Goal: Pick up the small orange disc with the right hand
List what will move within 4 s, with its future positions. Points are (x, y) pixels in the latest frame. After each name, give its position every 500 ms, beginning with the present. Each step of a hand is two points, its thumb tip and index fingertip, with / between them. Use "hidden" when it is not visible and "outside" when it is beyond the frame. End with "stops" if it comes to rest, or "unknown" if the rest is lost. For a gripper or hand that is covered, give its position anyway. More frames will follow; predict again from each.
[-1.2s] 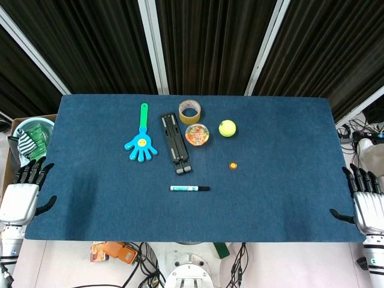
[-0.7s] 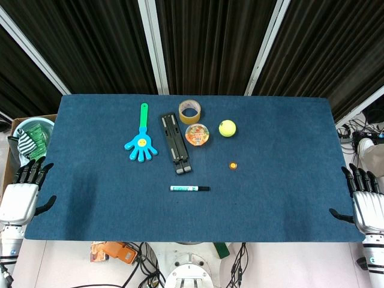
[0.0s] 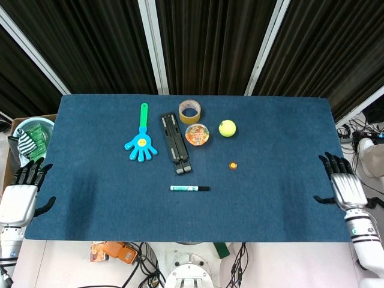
small orange disc: (233, 166) (233, 166) (233, 166) (232, 166) (232, 165) (232, 164) (234, 160) (238, 154) (245, 151)
right robot hand: (314, 197)/(319, 156) (277, 175)/(275, 139) (258, 173)/(255, 146) (244, 171)/(242, 151) (232, 170)/(231, 155) (230, 168)/(230, 160) (232, 164)/(233, 156) (236, 158)/(236, 150) (244, 156)/(244, 146)

